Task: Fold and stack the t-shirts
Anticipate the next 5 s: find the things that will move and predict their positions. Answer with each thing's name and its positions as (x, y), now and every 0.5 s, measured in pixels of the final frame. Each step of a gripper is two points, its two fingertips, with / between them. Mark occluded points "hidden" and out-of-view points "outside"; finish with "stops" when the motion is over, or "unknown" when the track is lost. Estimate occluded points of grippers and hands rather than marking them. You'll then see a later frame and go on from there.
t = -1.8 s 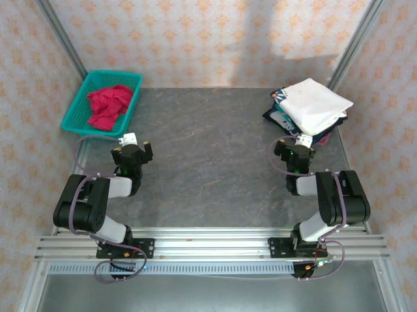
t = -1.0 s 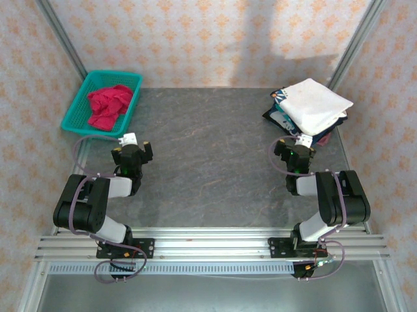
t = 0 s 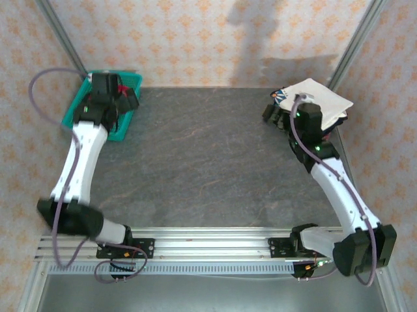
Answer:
red t-shirt: (108, 105) (109, 106) (109, 106) (109, 105) (105, 75) (145, 61) (184, 78) (201, 101) (218, 124) (221, 129) (222, 129)
robot's left gripper: (101, 106)/(128, 98) (98, 113)/(118, 102) (107, 115)/(122, 102) (117, 109)/(117, 109) (100, 67)/(100, 67) (127, 5)/(127, 5) (202, 111)/(217, 104) (164, 113)/(183, 100) (193, 159)/(209, 150) (211, 159)/(222, 153) (211, 153)/(211, 153)
robot's right gripper: (271, 108)/(294, 115) (216, 118)/(238, 119) (209, 124)/(231, 125) (212, 125)/(234, 123) (225, 123)/(246, 124) (244, 119)/(266, 123) (264, 131)/(286, 138) (256, 143)/(277, 149) (249, 144)/(269, 151) (262, 136)/(277, 144) (262, 137)/(273, 144)

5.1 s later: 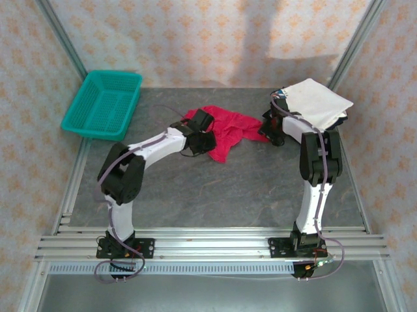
red t-shirt: (222, 129) (221, 130) (210, 111) (210, 96) (210, 90) (207, 90) (207, 76) (221, 132) (221, 135) stops
robot's left gripper: (211, 148)/(211, 148) (205, 132)/(205, 132) (176, 85)/(176, 85) (136, 52)/(136, 52) (121, 41)/(121, 41) (138, 32)/(138, 32) (134, 50)/(134, 50) (139, 179)/(161, 169) (148, 171)/(163, 159) (157, 166)/(166, 158) (162, 160)/(162, 160)
robot's right gripper: (262, 134)/(272, 141) (267, 134)/(267, 134) (277, 85)/(277, 85) (292, 53)/(292, 53) (305, 38)/(305, 38) (282, 36)/(282, 37) (289, 55)/(289, 55) (282, 162)/(294, 172) (280, 156)/(293, 167) stops

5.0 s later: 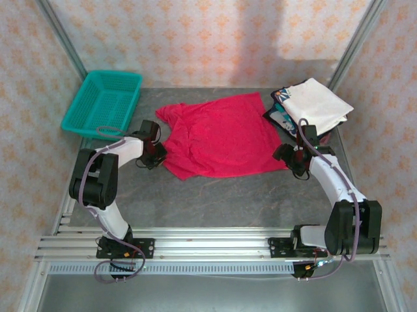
red t-shirt: (221, 137) (221, 137) (215, 142) (210, 146) (207, 150) (207, 150) (210, 141) (201, 122) (212, 118) (208, 88) (199, 76)
robot's left gripper: (162, 161)/(162, 160) (156, 160)/(156, 160) (148, 185)/(148, 185) (143, 201)/(143, 201) (138, 209)/(138, 209) (140, 205)/(140, 205) (136, 184)/(136, 184) (106, 105)/(106, 105) (93, 41)/(93, 41) (98, 18)/(98, 18) (117, 59)/(117, 59)
robot's right gripper: (278, 157)/(292, 167) (279, 156)/(293, 166) (280, 162)/(292, 170) (283, 168)/(283, 168) (282, 160)/(289, 166) (268, 178)/(278, 185) (274, 169)/(274, 169) (301, 103)/(301, 103) (310, 53)/(310, 53) (301, 35)/(301, 35) (292, 83)/(292, 83)

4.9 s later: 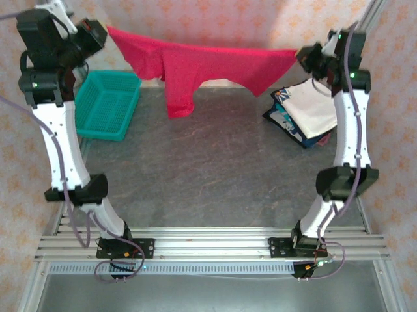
red t-shirt: (199, 66) (201, 120) (203, 152) (203, 152) (203, 152) (203, 152) (203, 152) (203, 152) (205, 152) (209, 150) (209, 141)
robot's left gripper: (101, 26)/(101, 26) (131, 194)/(138, 187) (116, 193)/(132, 172) (131, 168)/(151, 153) (139, 207)/(155, 195) (144, 220)/(157, 213) (156, 215)/(158, 213) (158, 213)/(158, 213) (155, 210)/(155, 210) (157, 185)/(157, 185) (146, 155)/(146, 155)
robot's right gripper: (297, 55)/(297, 55) (279, 172)/(287, 181) (282, 160)/(293, 173) (273, 158)/(286, 169) (274, 183)/(284, 191) (274, 182)/(283, 189) (273, 182)/(281, 189) (273, 184)/(280, 190) (279, 186)/(279, 186) (283, 176)/(283, 176) (281, 160)/(281, 160)

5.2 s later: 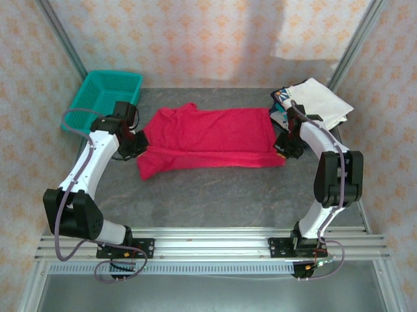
red t-shirt: (209, 140) (209, 140) (210, 138) (209, 140) (207, 149) (207, 145) (208, 143) stops
robot's left gripper: (142, 151)/(142, 151) (146, 145)/(146, 145) (150, 139)/(150, 139) (144, 149)/(144, 149) (139, 192)/(139, 192) (142, 184)/(142, 184) (142, 167)/(142, 167) (144, 151)/(144, 151) (144, 148)/(144, 148) (150, 129)/(152, 129) (137, 131)/(159, 122)
robot's right gripper: (281, 155)/(281, 155) (280, 152)/(280, 152) (280, 154)/(280, 154) (281, 150)/(281, 150) (284, 173)/(284, 173) (281, 165)/(281, 165) (279, 158)/(279, 158) (278, 156)/(279, 156) (277, 151)/(277, 152) (271, 138)/(281, 144) (262, 140)/(279, 151)

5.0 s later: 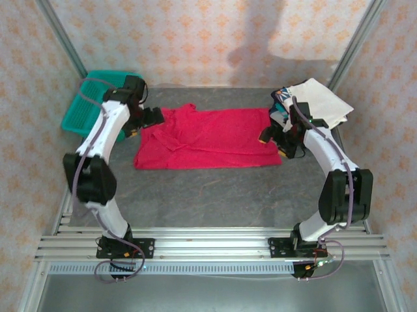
red t-shirt: (208, 140) (208, 140) (208, 140) (208, 149) stops
robot's left gripper: (136, 132)/(159, 123) (139, 166)/(153, 158) (137, 168)/(145, 163) (132, 179)/(144, 171) (152, 158)/(165, 151) (151, 160)/(164, 153) (149, 163)/(162, 157) (155, 165)/(168, 159) (166, 165)/(176, 160) (172, 161)/(174, 159) (176, 149)/(176, 149)
robot's right gripper: (262, 141)/(278, 152) (259, 158)/(269, 163) (271, 161)/(276, 163) (273, 171)/(281, 175) (266, 164)/(272, 168) (266, 158)/(268, 159) (266, 146)/(269, 148) (261, 137)/(276, 146) (255, 145)/(271, 154) (255, 146)/(270, 155) (254, 150)/(270, 159)

